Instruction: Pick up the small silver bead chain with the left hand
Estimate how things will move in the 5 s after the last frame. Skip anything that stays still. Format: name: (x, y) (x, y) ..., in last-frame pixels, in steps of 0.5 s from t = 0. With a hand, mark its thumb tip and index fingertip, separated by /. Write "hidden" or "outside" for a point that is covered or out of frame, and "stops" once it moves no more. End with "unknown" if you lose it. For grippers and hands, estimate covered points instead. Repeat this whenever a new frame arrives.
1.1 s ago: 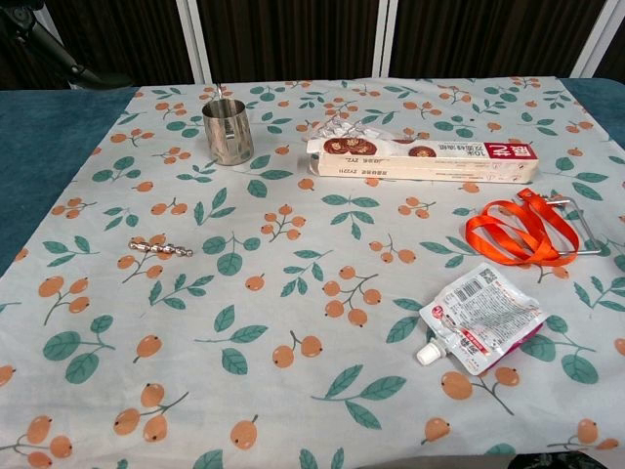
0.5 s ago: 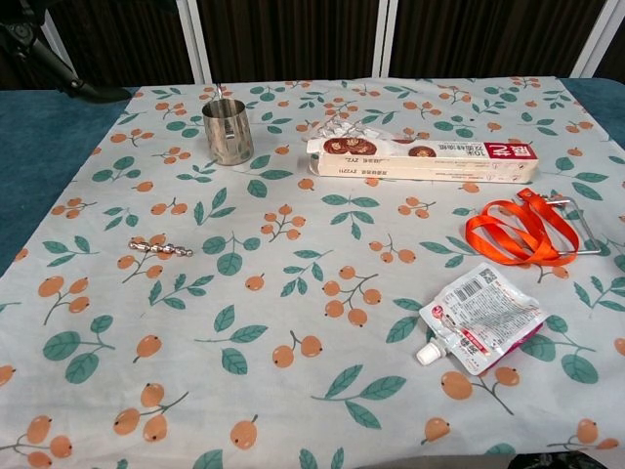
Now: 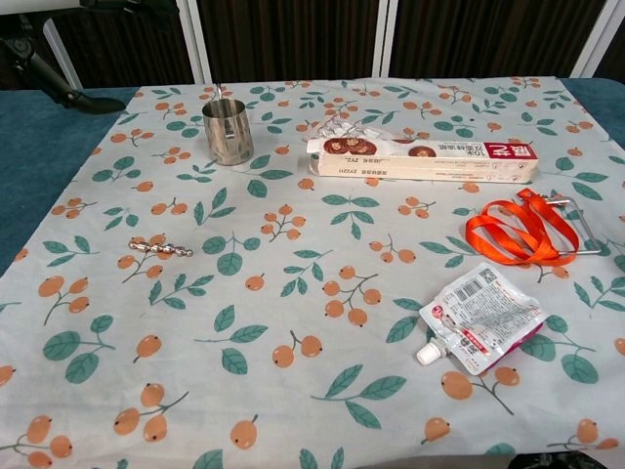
small silver bead chain: (160, 249) (160, 249) (160, 249) (160, 249) (160, 249) (160, 249) (161, 249) (162, 247) (161, 241) (159, 223) (170, 159)
left robot hand: (122, 107)/(170, 26) (103, 168)/(147, 116) (101, 247)/(145, 208) (119, 249)/(150, 220) (133, 249)/(153, 229) (144, 254)/(160, 238) (151, 254)/(163, 242) (153, 253)/(164, 243) (152, 247)/(162, 238) (152, 229)/(161, 220) (163, 166)/(172, 156)

